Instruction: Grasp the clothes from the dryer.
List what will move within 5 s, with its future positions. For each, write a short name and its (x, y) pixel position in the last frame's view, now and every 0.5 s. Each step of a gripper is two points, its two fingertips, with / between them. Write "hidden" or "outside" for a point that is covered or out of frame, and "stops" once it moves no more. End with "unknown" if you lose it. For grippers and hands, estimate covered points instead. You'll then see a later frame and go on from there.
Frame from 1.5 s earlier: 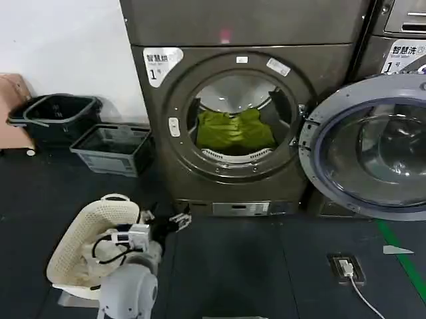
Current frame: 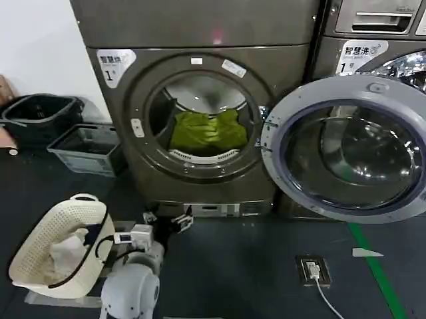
green garment: (208, 133) (199, 133) (194, 133) (190, 134) (189, 139) (187, 144) (185, 150) (184, 157) (183, 166) (180, 175) (174, 187)
robot gripper: (159, 203)/(190, 205) (159, 203)/(190, 206) (159, 203)/(191, 206) (159, 203)/(191, 205) (158, 203)/(190, 205) (158, 203)/(190, 207) (157, 203)/(189, 206) (155, 203)/(187, 205) (153, 203)/(185, 205) stops

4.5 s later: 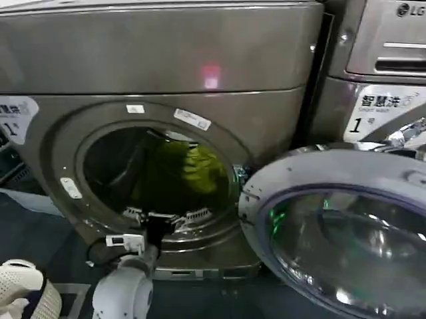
green garment: (180, 175) (174, 187) (170, 201) (170, 201) (171, 201) (171, 201) (171, 201) (171, 201) (172, 202) stops
robot gripper: (150, 202)/(183, 205) (151, 201)/(184, 205) (154, 202)/(186, 206) (160, 186)/(189, 190) (167, 169)/(191, 175) (166, 157)/(188, 164) (160, 164)/(181, 171) (155, 182)/(175, 191) (156, 192)/(173, 201) (159, 200)/(173, 207) (162, 207)/(173, 214)

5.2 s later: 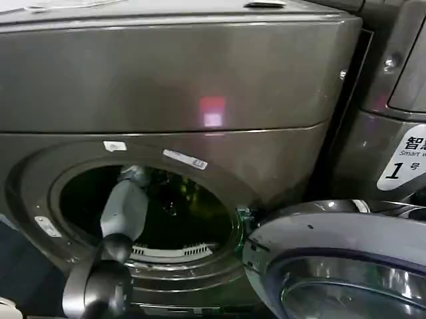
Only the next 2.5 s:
robot gripper: (163, 210)/(173, 216) (168, 209)/(173, 212) (167, 192)/(172, 195) (170, 172)/(175, 174) (173, 166)/(178, 168) (175, 167)/(180, 169)

